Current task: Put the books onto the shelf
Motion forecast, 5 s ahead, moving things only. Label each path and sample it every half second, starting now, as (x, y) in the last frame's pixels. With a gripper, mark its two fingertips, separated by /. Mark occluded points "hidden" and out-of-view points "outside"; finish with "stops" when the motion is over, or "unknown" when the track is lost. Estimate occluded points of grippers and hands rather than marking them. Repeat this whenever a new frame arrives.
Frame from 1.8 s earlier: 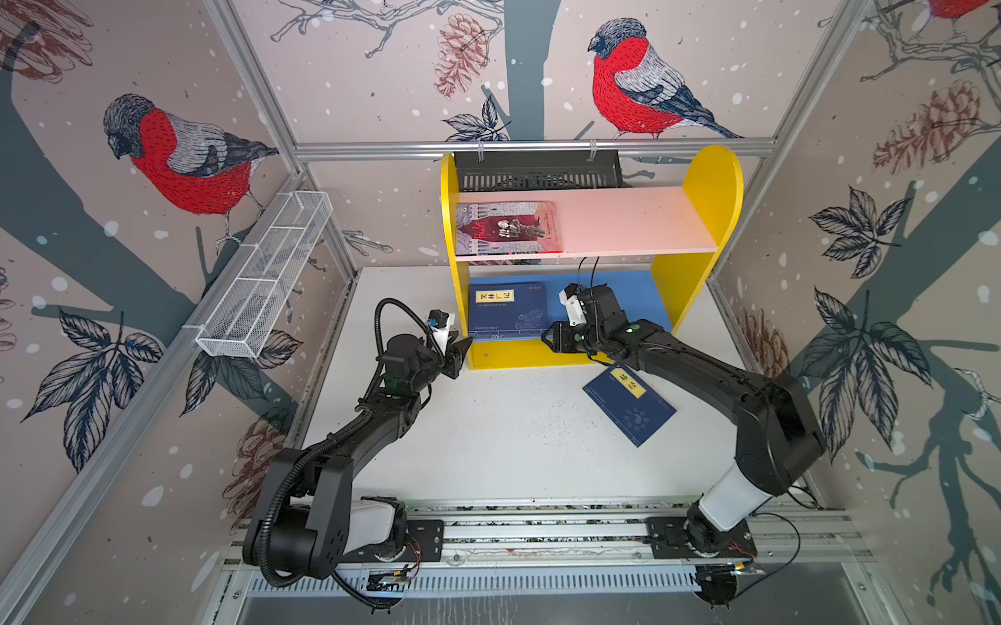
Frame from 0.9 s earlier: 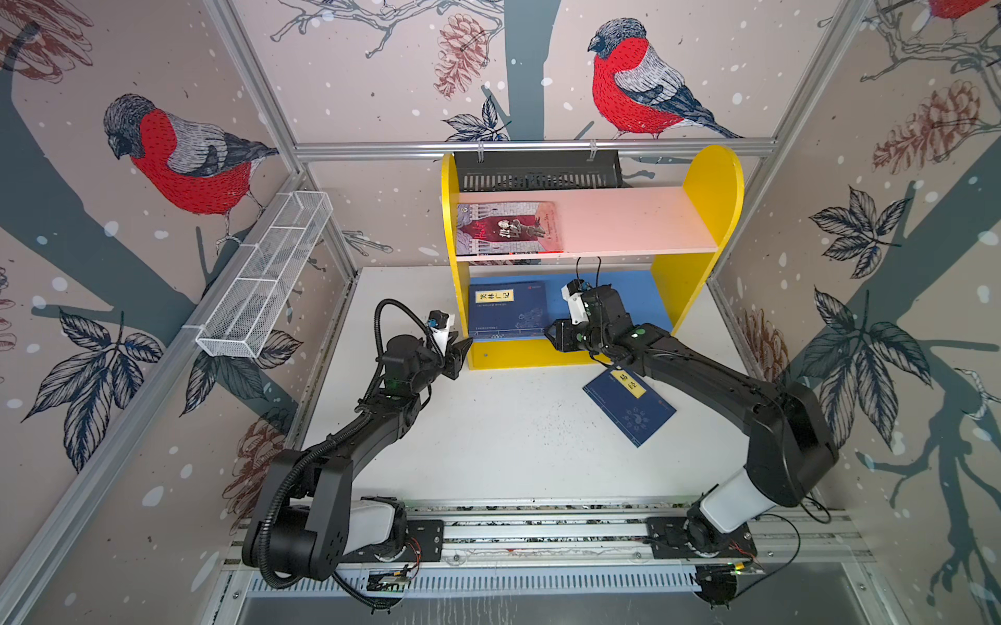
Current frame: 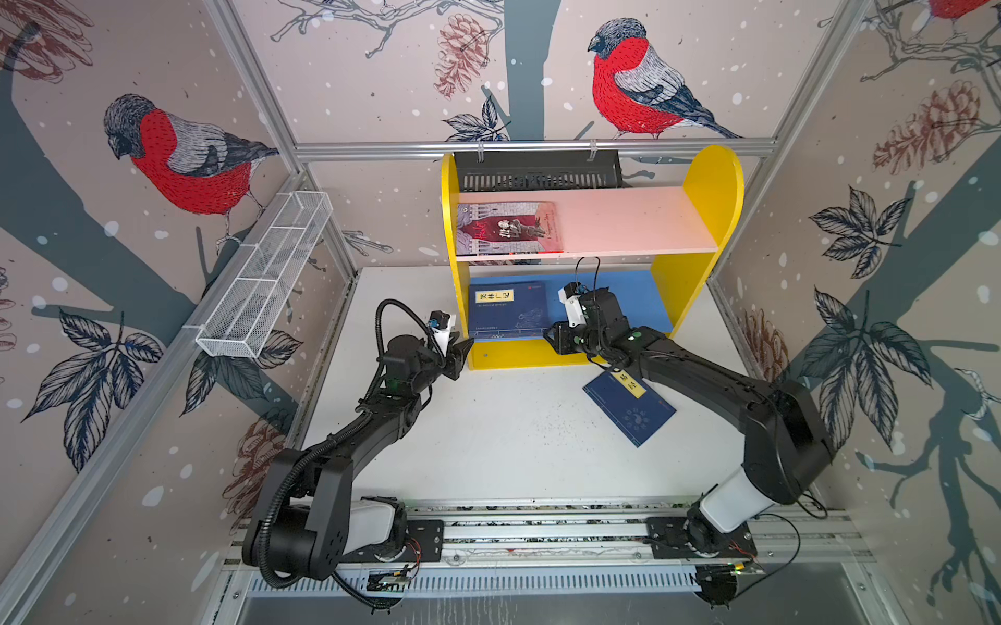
robot's right gripper: (544, 332)/(552, 331) (543, 330)/(550, 329) (541, 329)/(548, 328) (540, 328)/(550, 327) (546, 333)/(556, 332) (544, 335)/(554, 334) (542, 333)/(552, 331) (542, 332)/(552, 330) (541, 331)/(551, 329) (540, 330)/(551, 329) (569, 352)/(587, 351)

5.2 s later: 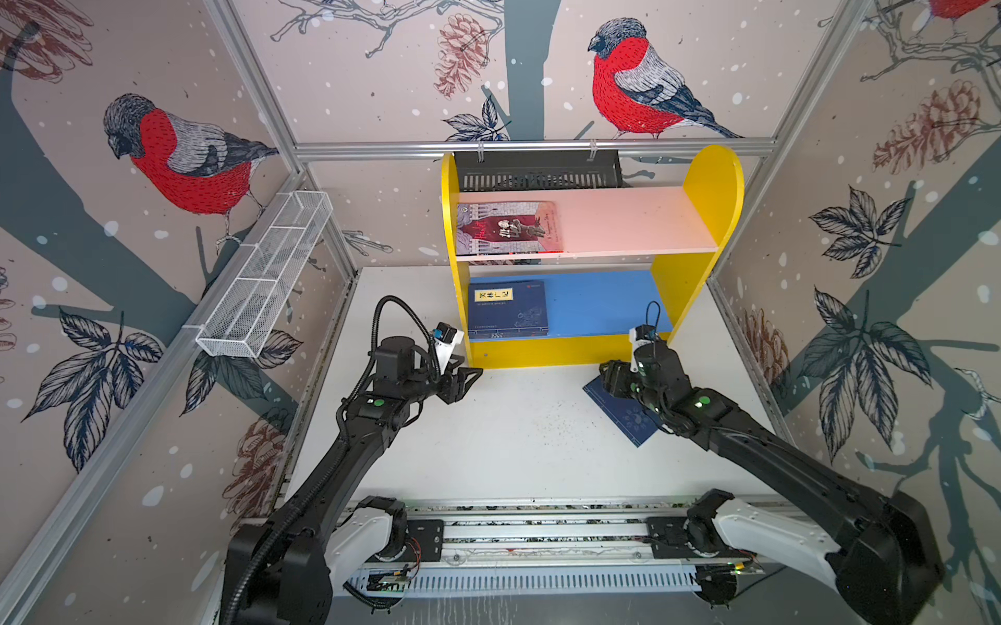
dark blue book with yellow label: (629, 403) (627, 403) (626, 403) (624, 403) (615, 403) (607, 403) (587, 406) (572, 407) (561, 412) (540, 425) (526, 433)
robot's left gripper: (465, 359)/(482, 371) (473, 372)/(489, 384) (471, 381)/(487, 390) (472, 385)/(488, 393) (468, 377)/(485, 385) (471, 380)/(487, 388) (473, 382)/(488, 389) (475, 390)/(489, 394) (477, 397)/(490, 399) (477, 409)/(491, 408) (486, 424)/(499, 422)
robot's right gripper: (600, 364)/(623, 368) (655, 374)/(677, 388) (649, 378)/(670, 390) (636, 382)/(657, 392) (620, 385)/(643, 393) (614, 379)/(633, 386) (593, 391)/(610, 394) (578, 405)/(595, 405) (570, 389)/(587, 390) (539, 411)/(555, 409) (538, 422)/(554, 423)

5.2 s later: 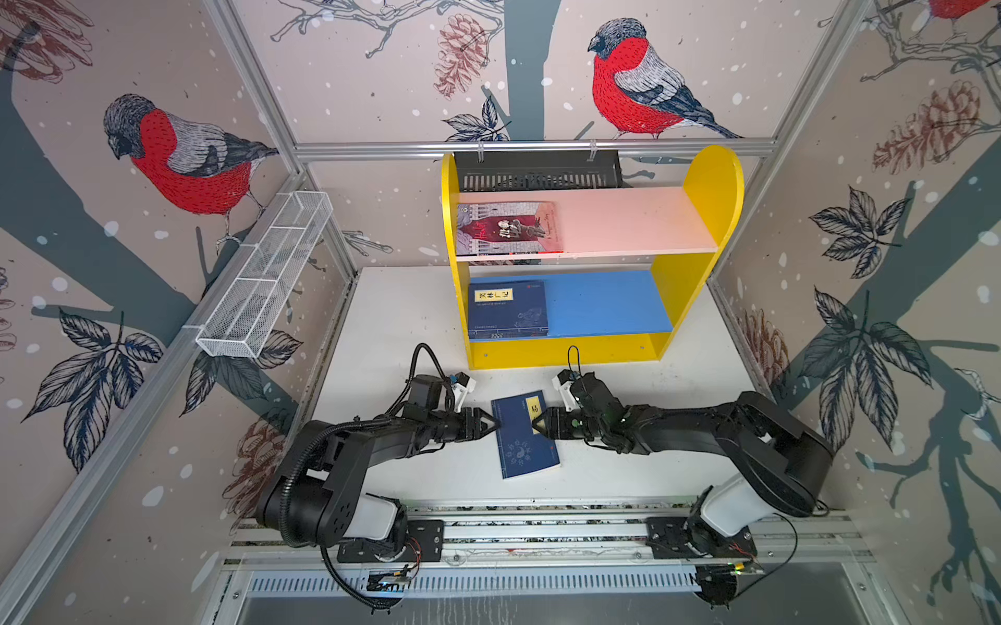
dark blue book with yellow label: (524, 433) (520, 436) (518, 437) (521, 429) (527, 412) (516, 411) (506, 404) (494, 372) (487, 360) (486, 361) (535, 350)
robot's left gripper: (488, 427)/(500, 425) (491, 425)/(502, 423) (490, 428)/(502, 426) (491, 427)/(503, 425) (479, 398)/(492, 401) (487, 398)/(494, 399) (491, 382)/(492, 382) (477, 355)/(478, 354) (466, 342)/(467, 341) (466, 347)/(466, 346) (461, 352)/(472, 353)
robot's right gripper: (534, 424)/(550, 425) (534, 427)/(543, 428) (534, 431)/(542, 432) (536, 429)/(537, 429) (550, 407)/(551, 407) (534, 399)/(534, 399) (533, 387)/(543, 384) (550, 404)/(558, 400) (528, 401)/(534, 398) (510, 372)/(511, 372) (549, 352)/(550, 352)

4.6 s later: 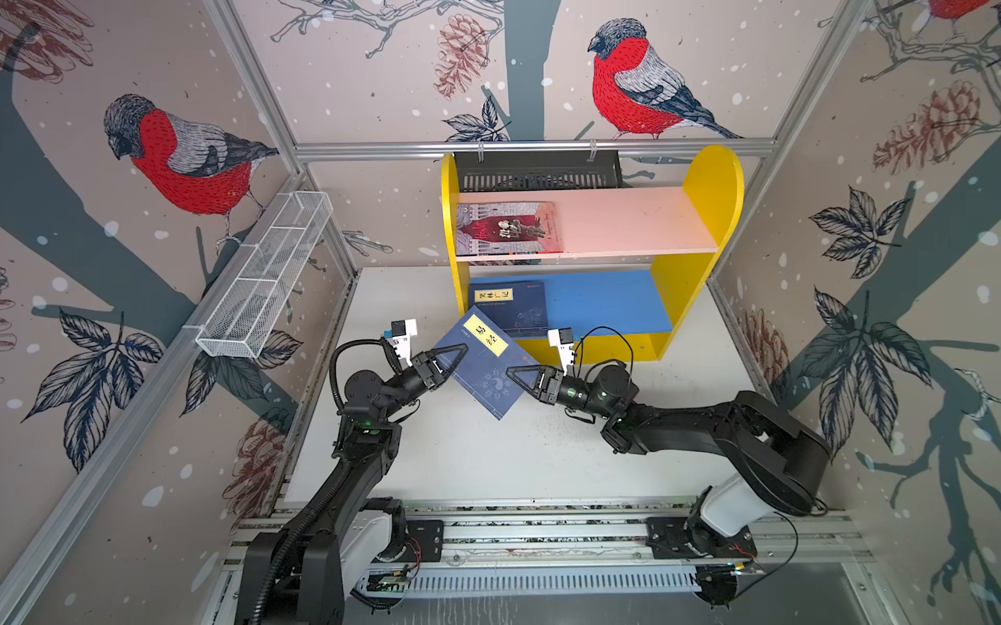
dark blue book with yellow label: (486, 361) (542, 349) (544, 382) (530, 396) (532, 381) (539, 359) (546, 337) (543, 315) (532, 307) (517, 308) (520, 308)
robot's left gripper: (466, 348)/(466, 347) (463, 354)/(475, 359) (487, 373)/(493, 385) (498, 386)/(499, 389) (497, 374)/(498, 375) (496, 364)/(497, 365) (487, 355)/(490, 357) (473, 350)/(479, 354) (472, 353)/(479, 358) (472, 355)/(479, 360) (467, 349)/(476, 353)
robot's right gripper: (510, 372)/(510, 372) (562, 351)/(562, 350) (575, 389)/(575, 388) (552, 394)/(552, 393) (570, 385)/(570, 381) (562, 392)/(561, 389) (567, 366)/(567, 366) (575, 331)/(575, 331) (557, 319)/(557, 320) (546, 317)/(548, 319) (549, 312)/(559, 316)

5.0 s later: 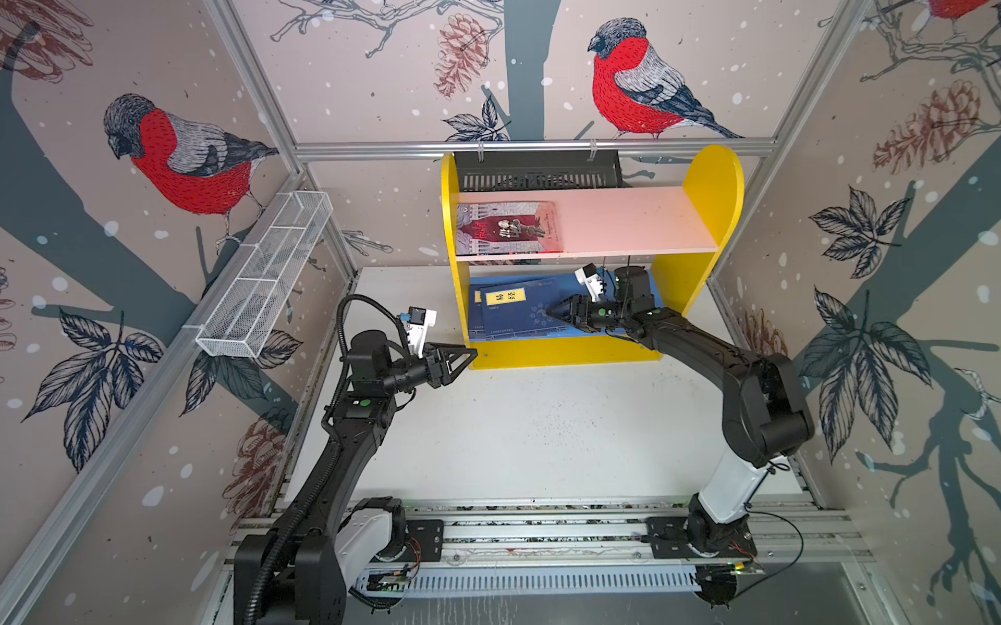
robot's left gripper: (466, 347)/(476, 352) (450, 345)/(466, 351) (450, 350)/(468, 356) (456, 348)/(473, 354) (456, 344)/(473, 350) (460, 353)/(475, 362) (462, 365)/(476, 374) stops
robot's right gripper: (549, 311)/(559, 315) (559, 305)/(572, 309) (549, 307)/(562, 310) (544, 304)/(557, 307) (539, 298)/(553, 301) (547, 293)/(561, 296) (546, 290)/(555, 290) stops

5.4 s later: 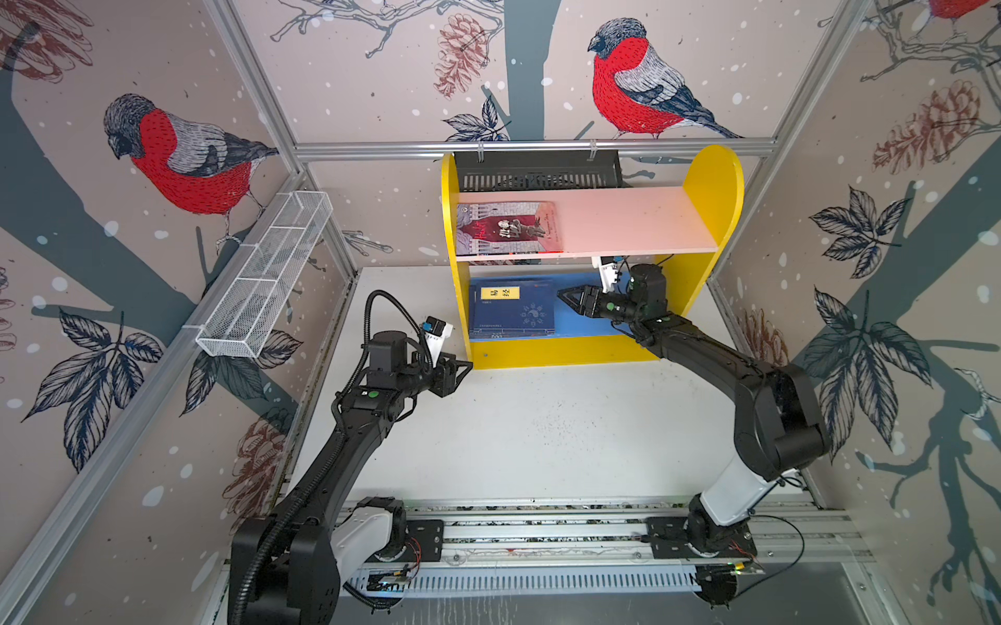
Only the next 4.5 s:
robot's right gripper: (560, 294)/(568, 294) (549, 305)/(555, 305) (548, 303)/(553, 302) (547, 300)/(555, 299) (548, 291)/(555, 290) (545, 287)/(550, 286) (543, 286)/(548, 285) (550, 280)/(559, 279) (538, 276)/(547, 275) (536, 284)/(540, 283)

